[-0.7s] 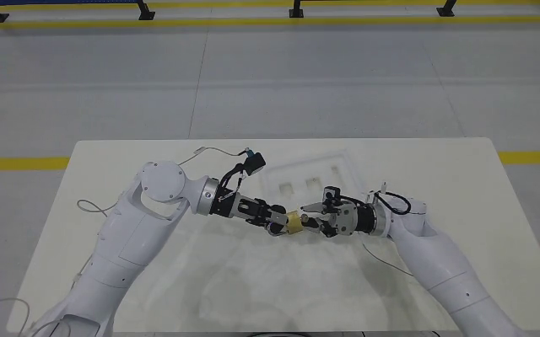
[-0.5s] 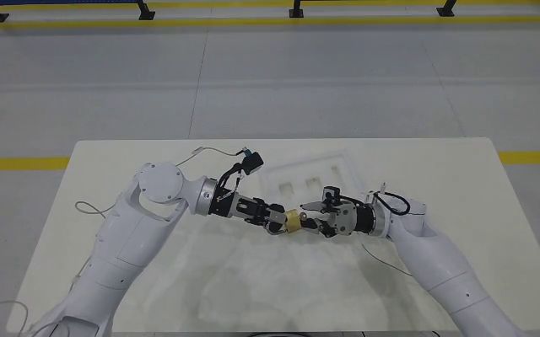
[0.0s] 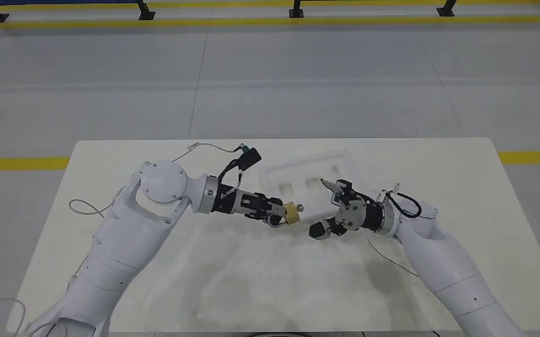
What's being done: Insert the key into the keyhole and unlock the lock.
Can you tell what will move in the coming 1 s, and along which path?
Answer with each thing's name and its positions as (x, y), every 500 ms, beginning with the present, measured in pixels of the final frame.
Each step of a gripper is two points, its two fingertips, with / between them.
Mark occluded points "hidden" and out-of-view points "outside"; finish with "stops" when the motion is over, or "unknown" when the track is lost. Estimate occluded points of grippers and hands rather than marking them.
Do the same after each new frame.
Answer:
brass padlock: (286, 215) (281, 205) (279, 205)
small silver key: (298, 209) (291, 199) (289, 199)
robot's left gripper: (286, 212)/(287, 212) (281, 202)/(282, 202) (280, 204)/(281, 204)
robot's right gripper: (323, 178)/(309, 232) (345, 173)/(322, 222) (346, 173)/(323, 222)

